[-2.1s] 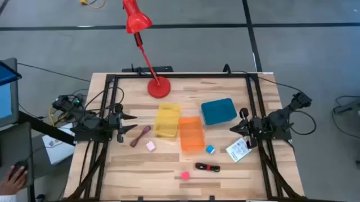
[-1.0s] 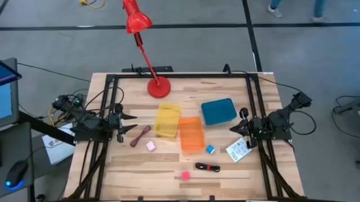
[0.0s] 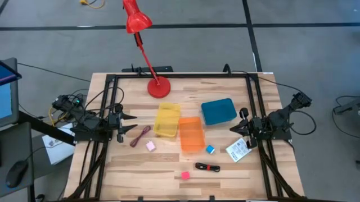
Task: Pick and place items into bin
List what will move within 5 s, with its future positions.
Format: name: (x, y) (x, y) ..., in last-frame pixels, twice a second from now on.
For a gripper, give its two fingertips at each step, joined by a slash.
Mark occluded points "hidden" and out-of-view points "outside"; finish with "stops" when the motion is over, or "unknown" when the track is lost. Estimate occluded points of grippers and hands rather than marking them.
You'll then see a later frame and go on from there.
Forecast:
robot's left gripper: (137, 118)/(138, 125) (137, 118)/(138, 125) (137, 118)/(137, 124) (137, 117)/(138, 122) (135, 115)/(138, 121) (136, 129)/(138, 134) (138, 132)/(141, 138) (138, 134)/(141, 139) (138, 134)/(141, 139) (141, 134)/(141, 135) (141, 120)/(141, 120)
robot's right gripper: (230, 130)/(230, 129) (230, 130)/(230, 129) (230, 130)/(230, 129) (230, 130)/(230, 129) (230, 130)/(230, 129) (230, 130)/(230, 129) (231, 128)/(231, 128) (233, 116)/(233, 115) (216, 128)/(216, 128) (202, 137)/(202, 137) (197, 126)/(197, 126)

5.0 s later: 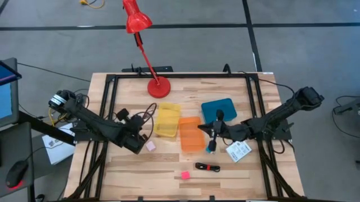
black cable with red strap: (208, 167) (208, 167) (208, 167) (208, 167) (208, 167) (208, 167) (208, 167) (208, 167) (207, 167) (196, 175) (176, 122)
robot's left gripper: (141, 120)/(141, 120) (167, 119)/(167, 119) (168, 118)/(168, 118) (167, 116)/(169, 118) (169, 113)/(171, 116) (161, 107)/(164, 111) (162, 110)/(165, 114) (161, 110)/(164, 114) (160, 109)/(163, 113) (157, 106)/(160, 110) (147, 97)/(149, 102)
robot's right gripper: (197, 126)/(197, 126) (197, 124)/(197, 124) (197, 127)/(197, 126) (197, 129)/(197, 129) (196, 145)/(196, 140) (203, 173)/(202, 166) (209, 171)/(209, 165) (207, 172)/(208, 165) (207, 171)/(208, 166) (197, 176)/(196, 173) (173, 124)/(173, 121)

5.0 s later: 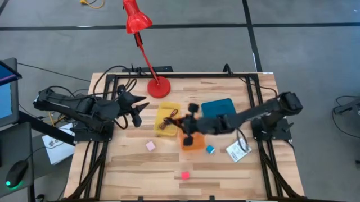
black cable with red strap: (176, 122) (166, 117) (165, 117) (164, 117) (164, 117) (167, 115) stops
robot's left gripper: (147, 97)/(149, 102) (143, 97)/(146, 102) (141, 99)/(144, 103) (141, 99)/(144, 103) (141, 111)/(143, 115) (143, 136)/(143, 141) (143, 144)/(142, 148) (145, 144)/(143, 148) (150, 142)/(147, 146) (151, 144)/(147, 149) (154, 145)/(149, 150)
robot's right gripper: (173, 124)/(173, 121) (166, 118)/(165, 116) (169, 116)/(168, 113) (166, 119)/(164, 114) (166, 124)/(164, 117) (178, 133)/(177, 126) (189, 145)/(188, 137) (192, 146)/(191, 138) stops

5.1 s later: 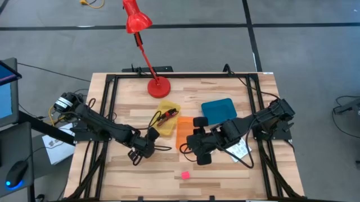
robot's left gripper: (154, 145)/(149, 150) (158, 141)/(153, 145) (157, 142)/(153, 147) (158, 142)/(154, 148) (160, 141)/(157, 147) (162, 141)/(160, 147) (162, 141)/(160, 147) (161, 144)/(158, 152) (161, 146)/(157, 154) (162, 149)/(161, 156) (179, 145)/(177, 153)
robot's right gripper: (191, 144)/(191, 138) (191, 144)/(191, 138) (191, 144)/(191, 138) (191, 144)/(190, 138) (191, 144)/(190, 138) (180, 147)/(180, 141) (175, 146)/(175, 140) (183, 144)/(184, 138) (185, 144)/(185, 138) (187, 144)/(187, 139) (202, 142)/(203, 136)

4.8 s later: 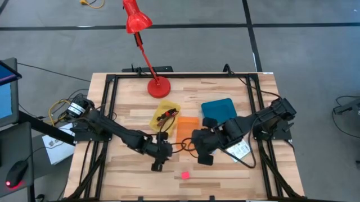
light pink charger: (170, 154) (187, 134) (188, 136) stops
robot's left gripper: (171, 151)/(169, 158) (188, 130)/(188, 138) (189, 132)/(188, 140) (192, 129)/(191, 137) (190, 119)/(189, 128) (152, 103)/(153, 114) (146, 125)/(147, 134) stops
robot's right gripper: (198, 146)/(198, 140) (203, 141)/(204, 136) (207, 137)/(209, 131) (206, 137)/(208, 131) (215, 138)/(218, 133) (227, 138)/(230, 134) (215, 146)/(217, 143) (212, 155)/(213, 150) (209, 156)/(210, 152) (216, 146)/(218, 142) (210, 149)/(214, 143)

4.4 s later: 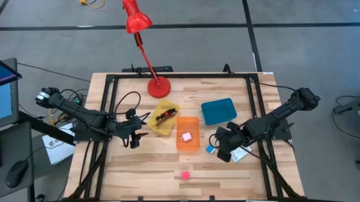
blue charger: (210, 149) hidden hidden hidden hidden hidden hidden hidden hidden (190, 128) (190, 128)
robot's right gripper: (218, 146)/(220, 142) (210, 148)/(214, 142) (208, 150)/(212, 144) (209, 152)/(213, 146) (209, 151)/(212, 147) (197, 149)/(199, 144) (188, 125)/(191, 121) (188, 128)/(191, 123) (187, 129)/(190, 124) (188, 136)/(190, 131) (189, 181)/(186, 175)

